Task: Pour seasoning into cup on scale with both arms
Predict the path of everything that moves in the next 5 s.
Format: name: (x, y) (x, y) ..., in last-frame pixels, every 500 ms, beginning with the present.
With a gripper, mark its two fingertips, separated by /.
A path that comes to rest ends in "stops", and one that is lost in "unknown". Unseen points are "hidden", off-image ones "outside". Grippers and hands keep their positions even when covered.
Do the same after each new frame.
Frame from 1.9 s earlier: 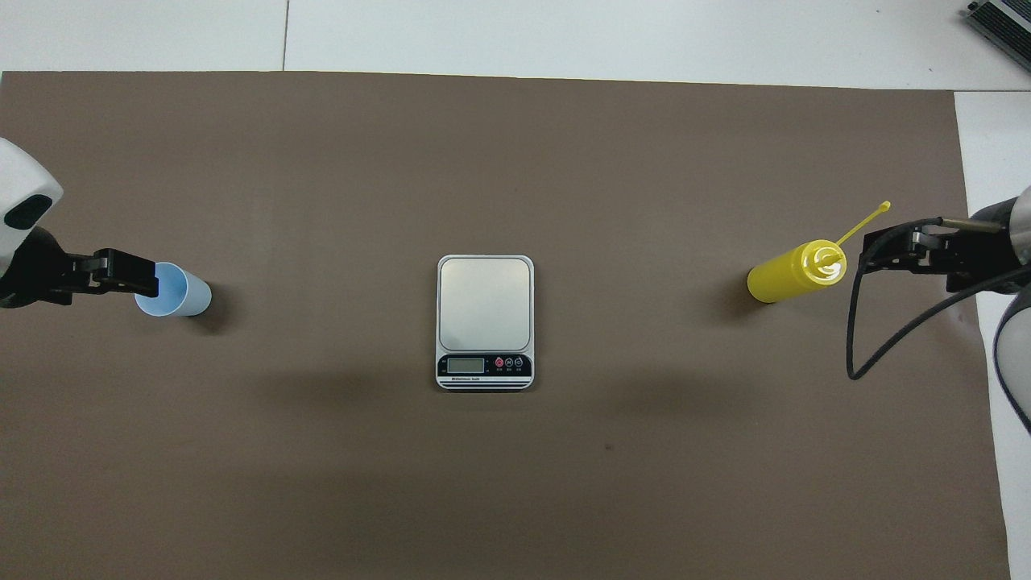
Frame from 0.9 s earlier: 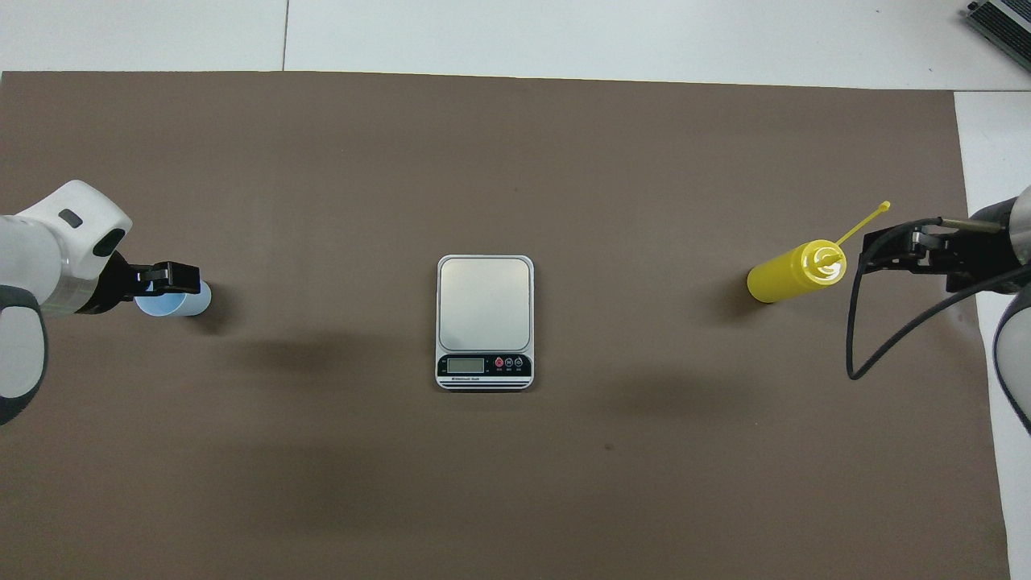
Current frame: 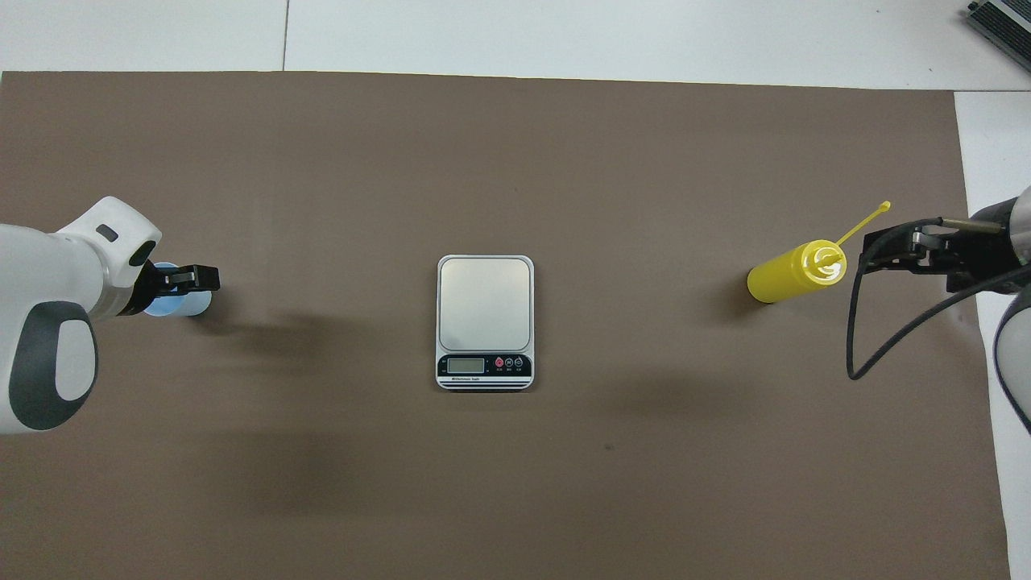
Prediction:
blue cup: (172, 292) (172, 292) (172, 292) (172, 292) (172, 293) (173, 297) (174, 298) (181, 295) (228, 287) (269, 284) hidden
robot's left gripper: (212, 284)/(160, 292) (217, 288)/(167, 295) (218, 287)/(169, 294) (221, 289)/(177, 296) (213, 290)/(186, 295) (204, 292)/(193, 293) (187, 289)/(184, 290) (189, 287)/(187, 288) (248, 269)/(246, 270) (336, 279)/(333, 280) (383, 277)/(381, 278)

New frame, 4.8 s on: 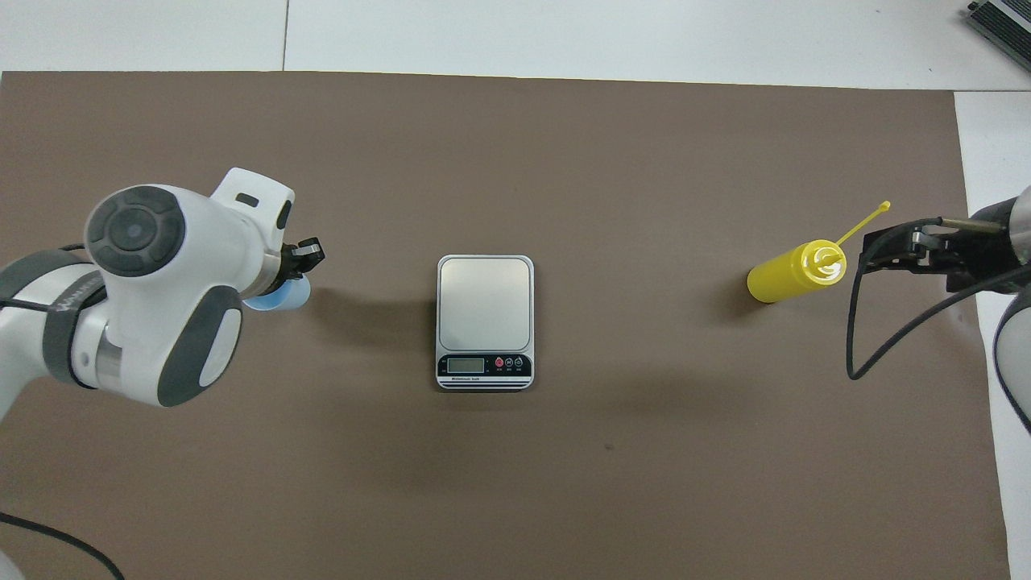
blue cup: (275, 285) hidden hidden hidden hidden hidden hidden hidden hidden (453, 266) (453, 266)
robot's left gripper: (361, 278)/(359, 280) (398, 278)/(395, 279) (425, 265)/(422, 266) (445, 255)/(443, 257) (458, 252)/(456, 253) (467, 251)/(464, 252) (470, 253)/(468, 254) (471, 245)/(460, 252) (469, 220)/(454, 229) (422, 203)/(404, 212) (274, 190)/(251, 198)
robot's right gripper: (947, 278)/(863, 262) (947, 278)/(863, 262) (947, 278)/(863, 262) (947, 278)/(863, 262) (947, 278)/(863, 262) (947, 278)/(863, 262) (944, 278)/(860, 262) (943, 279)/(859, 263) (936, 273)/(856, 268) (946, 261)/(885, 281) (913, 261)/(875, 298)

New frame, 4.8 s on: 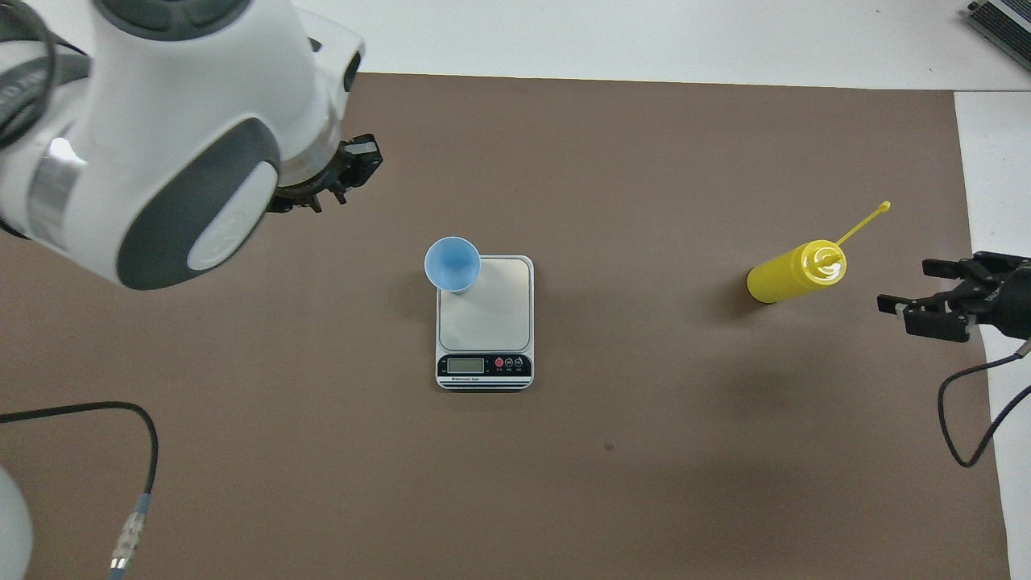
yellow squeeze bottle: (797, 271) (797, 271) (797, 271) (797, 270) (795, 267) (785, 247) (774, 231) (719, 199) (646, 175) (589, 192) (561, 209)
robot's left gripper: (338, 194)/(316, 202) (100, 202)/(70, 208) (102, 257)/(66, 262) (126, 279)/(80, 285) (139, 278)/(80, 285) (140, 275)/(59, 284) (133, 275)/(51, 286) (133, 275)/(51, 286) (132, 275)/(51, 285) (132, 275)/(51, 285) (123, 273)/(40, 284)
robot's right gripper: (924, 265)/(880, 297) (879, 254)/(848, 296) (839, 253)/(811, 297) (796, 248)/(770, 291) (788, 244)/(764, 284) (781, 235)/(765, 259) (733, 201)/(714, 225) (676, 173)/(654, 199) (637, 163)/(614, 192) (597, 172)/(580, 204) (556, 194)/(547, 227)

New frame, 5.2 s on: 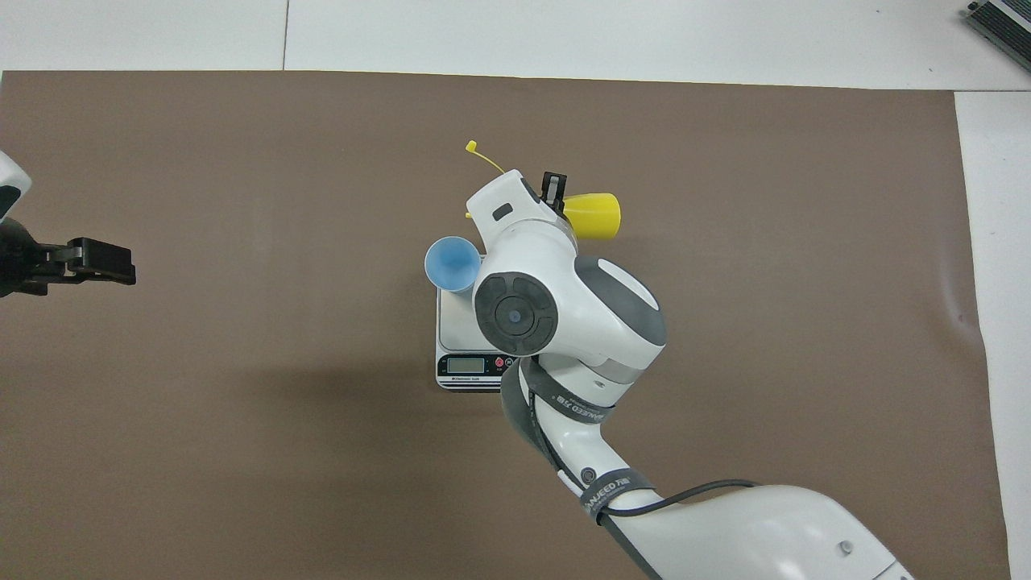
yellow squeeze bottle: (553, 214) (548, 213) (546, 217) (556, 243) (562, 237) (584, 225) (627, 227) (683, 215) (716, 215) (728, 228) (740, 260)
robot's right gripper: (553, 191)/(547, 224) (547, 187)/(548, 218) (549, 208)/(554, 235) (554, 220)/(560, 247) (557, 208)/(559, 235) (595, 188)/(586, 222) (643, 203)/(624, 238) (675, 200)/(655, 233) (710, 206)/(693, 236) (721, 231)/(704, 258) (728, 249)/(714, 273)

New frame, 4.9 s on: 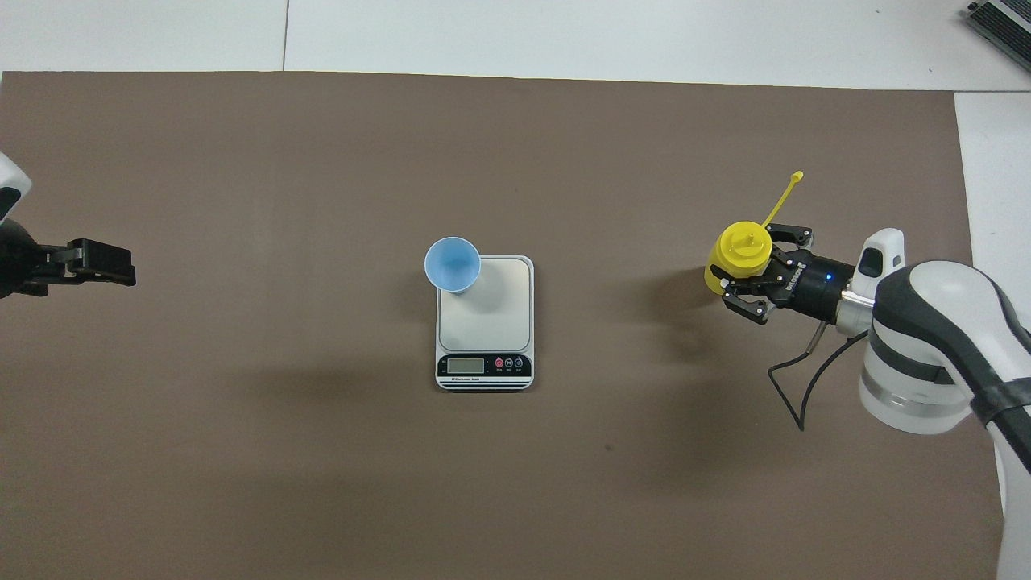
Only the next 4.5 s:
yellow squeeze bottle: (738, 258) (754, 271) stops
robot's left gripper: (122, 273)/(38, 284) (122, 273)/(38, 284) (122, 273)/(38, 284) (122, 273)/(38, 284) (122, 273)/(38, 284) (121, 272)/(37, 283) (105, 261)/(18, 273) (56, 250)/outside (95, 256)/outside (103, 235)/(13, 246)
robot's right gripper: (728, 247)/(713, 273) (752, 242)/(725, 288) (794, 264)/(770, 314) (860, 255)/(837, 311) (907, 253)/(875, 308) (919, 263)/(862, 300) (945, 234)/(864, 242) (964, 243)/(878, 228) (946, 265)/(857, 249) (942, 273)/(854, 256)

